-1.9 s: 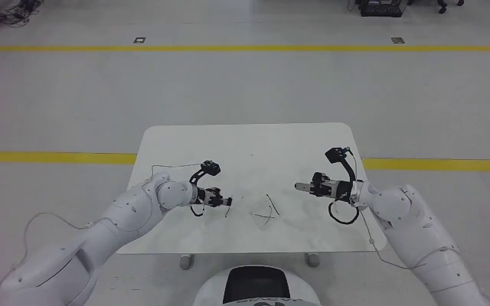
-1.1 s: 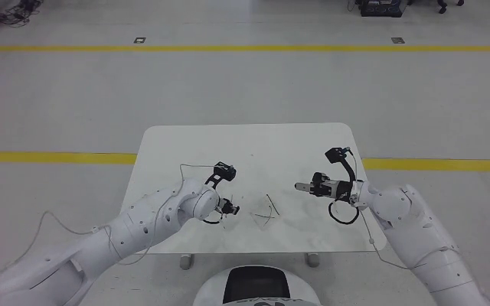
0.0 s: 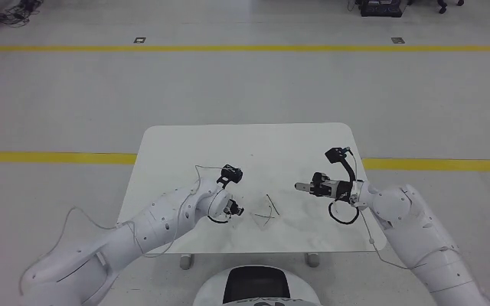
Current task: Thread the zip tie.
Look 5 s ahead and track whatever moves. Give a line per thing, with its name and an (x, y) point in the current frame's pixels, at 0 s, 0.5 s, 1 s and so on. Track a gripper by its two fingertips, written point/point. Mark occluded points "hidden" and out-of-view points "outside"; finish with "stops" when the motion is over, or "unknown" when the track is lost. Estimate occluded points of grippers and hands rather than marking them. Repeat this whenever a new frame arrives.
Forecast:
robot's left gripper: (209, 194)/(242, 212) (213, 197)/(246, 213) (215, 196)/(248, 211) (213, 195)/(245, 209) (218, 198)/(239, 207) (230, 204)/(230, 204) (227, 202)/(234, 205) (226, 203)/(234, 206) (227, 203)/(232, 205) (229, 204)/(230, 204) (230, 201)/(231, 201)

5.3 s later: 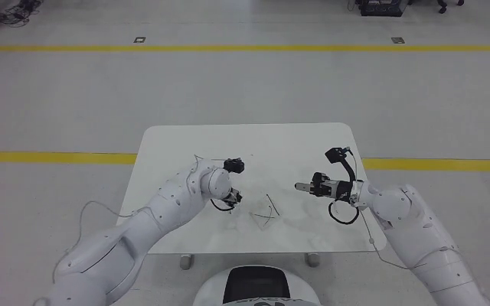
black zip tie: (234, 203) (237, 204) (243, 202) (250, 200) (253, 202) (256, 204) (258, 206) (260, 210) (262, 213) (263, 215) (265, 216)
robot's left gripper: (235, 200)/(236, 200) (237, 201)/(238, 201) (240, 204)/(240, 204) (251, 198)/(251, 197) (254, 197)/(254, 197) (261, 205)/(261, 205) (259, 203)/(259, 203) (262, 214)/(262, 214) (263, 216)/(263, 216) stops
robot's right gripper: (295, 187)/(315, 180) (295, 187)/(315, 180) (295, 187)/(315, 180) (295, 187)/(315, 180) (295, 187)/(315, 180) (292, 188)/(301, 187) (284, 197)/(292, 195) (283, 200)/(286, 205) (277, 197)/(279, 209) (276, 194)/(274, 210) (268, 198)/(268, 207)

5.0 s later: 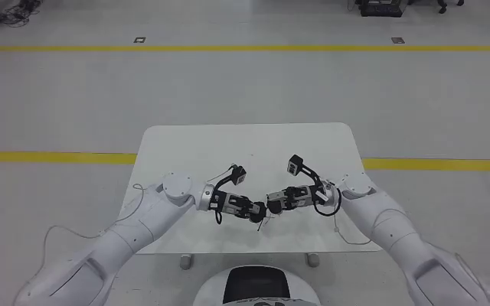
black zip tie: (265, 216) (265, 216) (265, 216) (266, 216) (268, 212) (272, 204) (277, 194) (277, 191) (276, 188) (275, 181) (273, 175)
robot's left gripper: (265, 213)/(266, 213) (266, 213)/(266, 213) (266, 214)/(266, 214) (267, 214)/(267, 214) (256, 209)/(259, 190) (250, 205)/(249, 173) (249, 207)/(245, 166) (247, 206)/(241, 162) (249, 204)/(244, 163) (250, 202)/(245, 168) (246, 192)/(254, 179)
robot's right gripper: (268, 198)/(268, 207) (267, 201)/(267, 204) (267, 202)/(267, 205) (268, 204)/(268, 204) (270, 199)/(270, 200) (273, 190)/(273, 191) (284, 183)/(283, 183) (284, 182)/(284, 182) (283, 177)/(283, 177) (282, 171)/(282, 171) (280, 167)/(280, 167)

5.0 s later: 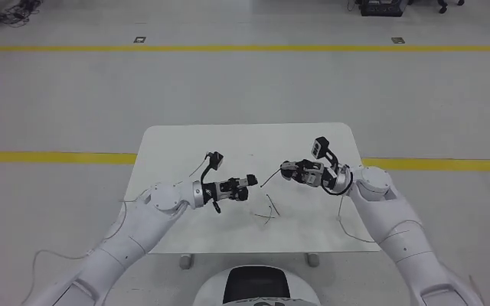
black zip tie: (273, 175) (272, 174) (274, 173) (277, 172) (282, 174) (287, 176) (287, 178) (285, 179) (281, 177) stops
robot's left gripper: (246, 192)/(254, 179) (241, 180)/(254, 171) (244, 176)/(266, 185) (247, 170)/(271, 187) (248, 168)/(274, 196) (250, 163)/(272, 203) (256, 166)/(274, 210) (261, 162)/(276, 206) (261, 161)/(274, 202) (269, 175)/(273, 191) (271, 178)/(274, 190)
robot's right gripper: (280, 167)/(280, 167) (281, 165)/(281, 165) (282, 166)/(282, 167) (284, 166)/(284, 166) (288, 167)/(288, 167) (291, 171)/(291, 171) (293, 171)/(293, 171) (288, 174)/(288, 174) stops

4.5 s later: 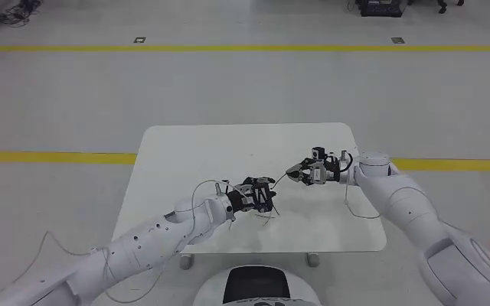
black zip tie: (281, 177) (281, 177) (281, 177) (281, 178) (280, 180) (278, 179) (276, 177) (274, 175) (277, 174) (280, 179) (282, 190)
robot's left gripper: (269, 175)/(273, 191) (271, 178)/(274, 190) (273, 181)/(274, 188) (273, 184)/(273, 185) (273, 186)/(273, 186) (270, 184)/(270, 185) (270, 181)/(270, 181) (268, 181)/(268, 181) (268, 176)/(268, 176) (270, 180)/(270, 180) (273, 192)/(273, 192)
robot's right gripper: (286, 173)/(286, 173) (285, 172)/(286, 172) (286, 172)/(286, 173) (286, 173)/(286, 173) (289, 157)/(291, 185) (291, 155)/(295, 187) (299, 161)/(304, 177) (298, 163)/(303, 177) (306, 174)/(304, 185) (297, 174)/(294, 185) (291, 179)/(290, 188)

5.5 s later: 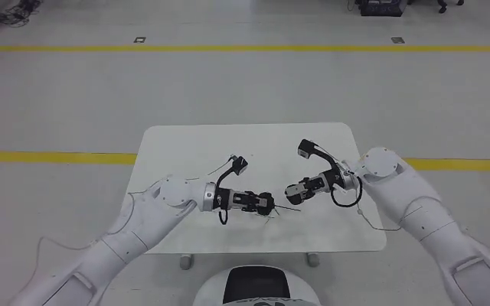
black zip tie: (285, 207) (288, 214) (289, 215) (289, 214) (289, 213) (291, 213) (292, 213) (292, 207) (291, 193) (290, 176) (292, 168)
robot's left gripper: (273, 204)/(274, 204) (275, 210)/(275, 210) (275, 210)/(275, 210) (273, 208)/(273, 208) (274, 209)/(274, 208) (274, 209)/(274, 209) (274, 209)/(274, 209) (269, 209)/(269, 197) (265, 190)/(268, 179) (269, 190)/(275, 180) (273, 185)/(281, 177)
robot's right gripper: (287, 193)/(289, 198) (284, 198)/(285, 201) (277, 208)/(278, 209) (277, 213)/(277, 213) (277, 213)/(278, 213) (278, 213)/(278, 213) (278, 214)/(278, 214) (280, 211)/(280, 211) (285, 183)/(285, 183) (281, 172)/(281, 172) (284, 163)/(284, 163)

